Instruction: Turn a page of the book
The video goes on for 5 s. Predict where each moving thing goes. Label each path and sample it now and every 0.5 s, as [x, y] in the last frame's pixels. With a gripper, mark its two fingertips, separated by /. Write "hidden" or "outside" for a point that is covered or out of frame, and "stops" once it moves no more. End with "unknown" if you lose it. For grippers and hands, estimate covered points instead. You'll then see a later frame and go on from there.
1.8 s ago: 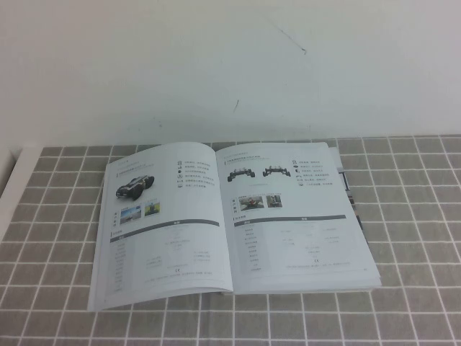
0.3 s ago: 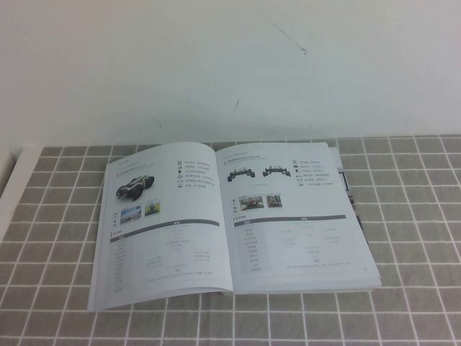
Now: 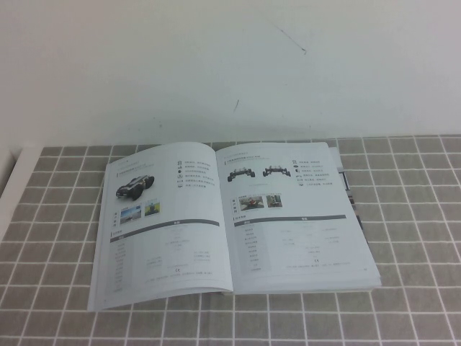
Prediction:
robot's left gripper: outside outside outside outside [103, 197]/[103, 197] [150, 249]/[150, 249] [156, 263]/[156, 263] [180, 208]/[180, 208] [192, 235]/[192, 235] [198, 256]/[198, 256] [198, 257]/[198, 257]
robot's right gripper: outside outside outside outside [450, 192]/[450, 192] [368, 194]/[368, 194] [358, 198]/[359, 198] [356, 193]/[357, 193] [356, 193]/[357, 192] [358, 197]/[366, 195] [341, 213]/[354, 211]

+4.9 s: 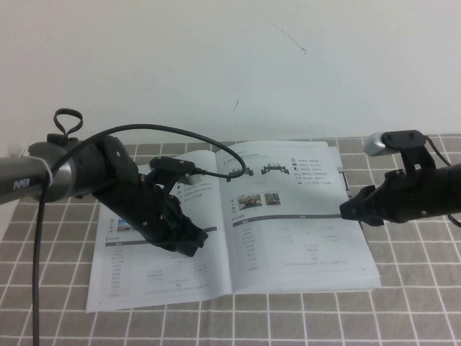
printed book page: [290, 216] [290, 216] [289, 215] [289, 214] [283, 204] [287, 211] stops
robot's right gripper: [342, 211]/[354, 209] [341, 214]/[354, 212] [342, 217]/[355, 214] [339, 219]/[351, 217] [330, 214]/[342, 212] [302, 194]/[309, 192] [336, 198]/[349, 195] [339, 214]/[352, 212] [336, 217]/[348, 215] [333, 218]/[345, 216] [313, 216]/[323, 215]

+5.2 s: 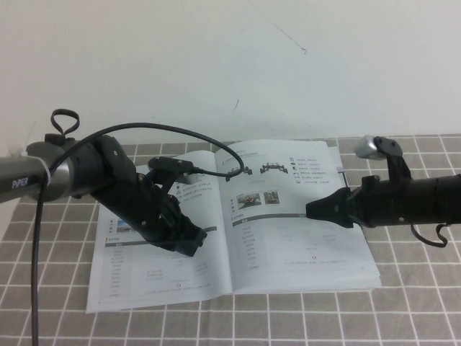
printed book page: [289, 213] [289, 213] [289, 213] [289, 213] [288, 212] [282, 209] [269, 204] [257, 199] [242, 198] [225, 200] [225, 197]
robot's right gripper: [307, 211]/[316, 210] [334, 202]/[346, 198] [337, 221]/[349, 218] [337, 221]/[350, 218] [339, 220]/[352, 217] [330, 221]/[342, 219] [314, 219]/[325, 219] [291, 214]/[300, 213] [246, 204]/[254, 201] [224, 202]/[231, 199] [219, 197]/[225, 193]

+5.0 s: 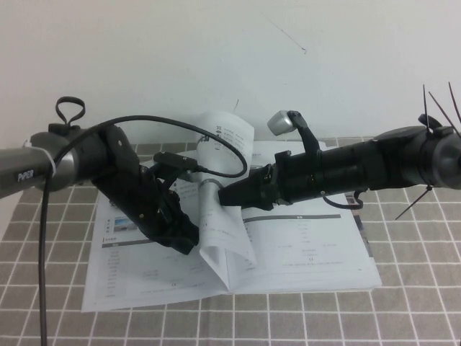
printed book page: [225, 197] [215, 200] [209, 195] [201, 196] [193, 201] [185, 206] [184, 208] [178, 207] [181, 205] [146, 215] [146, 219]
robot's left gripper: [196, 250]/[196, 250] [173, 187]/[173, 187] [192, 120]/[192, 120] [196, 111]/[196, 111] [232, 89]/[232, 89] [249, 109]/[249, 109] [221, 118]/[221, 118] [202, 137]/[202, 137] [195, 137]/[195, 137] [182, 146]/[182, 146] [158, 188]/[158, 188]
robot's right gripper: [219, 197]/[225, 193] [219, 199]/[225, 195] [199, 193]/[204, 188] [162, 206]/[168, 197] [161, 213]/[167, 204] [158, 228]/[164, 217] [157, 236]/[162, 225] [160, 234]/[164, 224] [167, 178]/[170, 164] [229, 85]/[232, 64] [350, 35]/[350, 34]

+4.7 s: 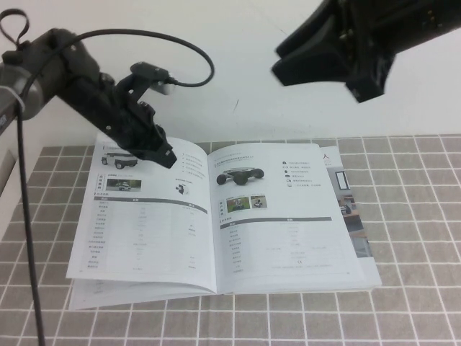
printed book page: [145, 215] [147, 224] [148, 228] [147, 220] stops
robot's left gripper: [173, 160]/[173, 160] [156, 222]/[156, 222] [154, 198]/[154, 198] [118, 82]/[118, 82] [37, 166]/[37, 166] outside outside outside outside outside outside
robot's right gripper: [281, 71]/[285, 56] [377, 19]/[377, 19] [380, 16]/[380, 16] outside outside outside outside outside outside stops

